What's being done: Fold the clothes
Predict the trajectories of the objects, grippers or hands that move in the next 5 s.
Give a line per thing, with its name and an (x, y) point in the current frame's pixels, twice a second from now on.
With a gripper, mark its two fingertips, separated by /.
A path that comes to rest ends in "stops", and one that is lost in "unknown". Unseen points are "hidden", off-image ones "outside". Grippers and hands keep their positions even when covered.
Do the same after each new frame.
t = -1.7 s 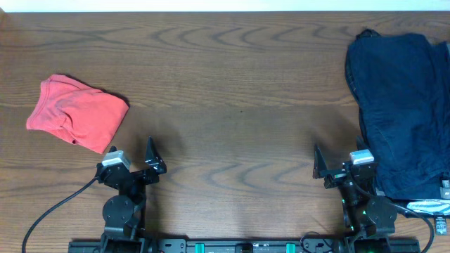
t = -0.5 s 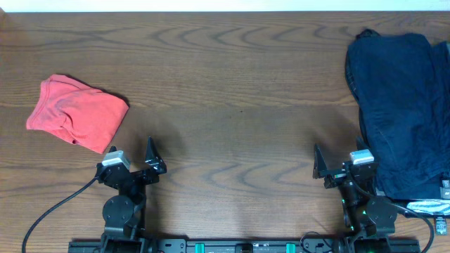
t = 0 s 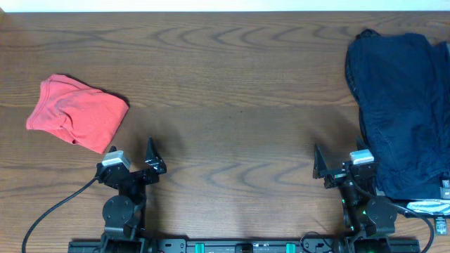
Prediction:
navy blue shorts: (403, 112) (403, 112) (403, 112) (403, 112) (403, 112) (403, 112) (403, 112) (403, 112) (403, 112) (392, 112) (354, 120)
robot's left gripper: (117, 147)/(150, 139) (117, 147)/(150, 139) (117, 147)/(150, 139) (127, 159)/(160, 152) (129, 163)/(165, 156) (135, 164)/(171, 157) stops
robot's right gripper: (316, 145)/(354, 137) (316, 145)/(354, 137) (316, 145)/(354, 137) (319, 142)/(358, 136) (326, 116)/(365, 115) (344, 88)/(376, 91) (356, 100)/(380, 104) (365, 105)/(375, 107) (373, 106)/(373, 106) (334, 82)/(334, 82) (246, 124)/(248, 123)

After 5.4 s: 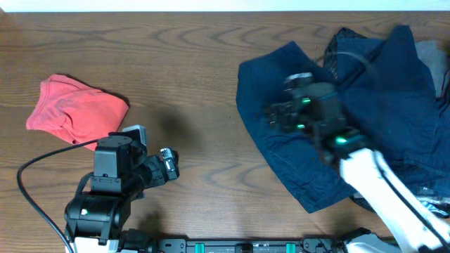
navy blue shorts: (346, 121) (346, 121) (346, 121) (346, 120) (316, 115) (255, 107) (217, 103) (217, 103) (220, 92) (216, 84) (208, 85)
robot's left gripper: (144, 164)/(177, 155) (190, 156)/(218, 147) (252, 166)/(278, 157) (287, 169)/(297, 165) (253, 150)/(253, 150) (143, 106)/(162, 86) (189, 176)/(213, 156) (183, 171)/(206, 150) (196, 134)/(198, 131) (171, 103)/(172, 102) (143, 122)/(166, 100)
robot's right gripper: (268, 106)/(299, 102) (348, 133)/(382, 151) (353, 137)/(387, 156) stops

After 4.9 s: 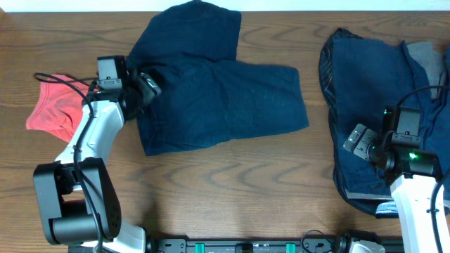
navy blue shorts: (208, 85) (207, 85) (207, 85) (207, 86) (224, 116) stops
robot's left gripper: (138, 108)/(158, 88) (154, 158)/(180, 139) (154, 163)/(178, 143) (162, 148)/(164, 146) (179, 193)/(180, 192) stops
robot's right gripper: (354, 137)/(388, 156) (339, 137)/(370, 150) (319, 129)/(344, 136) (324, 129)/(346, 135) (314, 141)/(335, 149) (307, 167)/(330, 179) (300, 156)/(322, 169) (305, 155)/(318, 165) (309, 181)/(327, 194) (310, 163)/(325, 175) (321, 167)/(321, 167)

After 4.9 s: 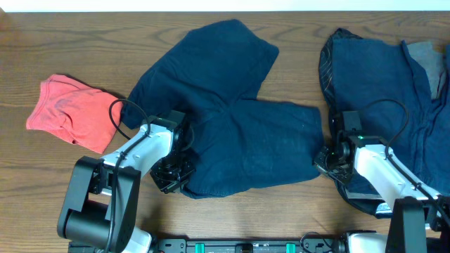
navy blue shorts: (224, 116) (226, 114) (233, 119) (240, 112) (235, 105) (222, 105) (214, 105) (214, 105) (227, 116) (239, 126) (243, 129)
robot's left gripper: (180, 191)/(181, 191) (182, 194)/(182, 193) (195, 195)/(195, 195) (190, 181)/(190, 181) (170, 148)/(170, 147) (149, 131)/(150, 128) (135, 117)/(148, 87) (161, 133)/(181, 112) (163, 165)/(185, 146) (158, 160)/(187, 143) (139, 161)/(167, 143)
robot's right gripper: (322, 170)/(322, 170) (327, 169)/(327, 169) (364, 150)/(364, 150) (368, 99)/(368, 99) (320, 58)/(320, 58) (283, 49)/(283, 49) (260, 60)/(281, 55) (278, 81)/(285, 80) (300, 110)/(303, 111) (309, 124)/(323, 126) (315, 105)/(339, 110)

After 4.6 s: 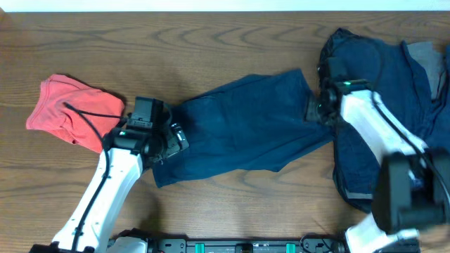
navy blue shorts: (242, 129) (243, 129) (244, 130) (236, 134) (219, 132) (219, 138) (222, 139) (225, 138) (232, 139) stops
robot's left gripper: (153, 157)/(182, 141) (143, 163)/(171, 146) (169, 153)/(171, 152) (163, 155)/(164, 155) (165, 131)/(166, 131) (174, 123)/(175, 123) (174, 123)/(175, 123) (188, 119)/(188, 118) (235, 122)/(237, 121) (221, 111)/(237, 104) (192, 101)/(210, 94)
robot's right gripper: (308, 114)/(330, 119) (315, 106)/(339, 110) (316, 107)/(338, 110) (287, 117)/(287, 117) (215, 162)/(215, 162) (202, 162)/(205, 159) (277, 129)/(280, 128) (277, 138)/(281, 137) (270, 141)/(273, 140) (284, 149)/(293, 148) (270, 116)/(280, 114)

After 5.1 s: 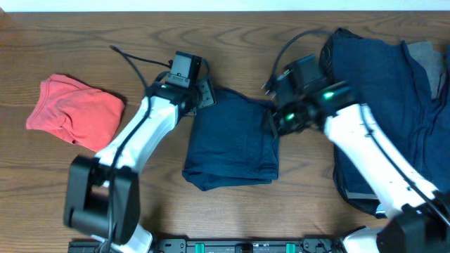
navy blue shorts: (232, 141) (238, 143) (244, 146) (250, 149) (250, 149) (251, 151) (186, 113) (111, 91) (72, 95) (75, 110) (74, 110)
robot's left gripper: (195, 100)/(212, 93) (193, 122)/(210, 117) (189, 169)/(206, 162) (195, 110)/(225, 104) (207, 113)/(234, 115) (234, 124)/(235, 124) (175, 82)/(175, 82) (67, 73)/(69, 72) (17, 97)/(36, 71) (28, 97)/(49, 69) (144, 99)/(173, 88)
robot's right gripper: (261, 130)/(269, 127) (251, 179)/(259, 176) (276, 126)/(288, 126) (280, 124)/(295, 124) (282, 130)/(298, 130) (282, 131)/(299, 131) (282, 132)/(299, 131) (283, 133)/(300, 133) (283, 134)/(300, 133) (281, 131)/(300, 131) (293, 121)/(315, 124)

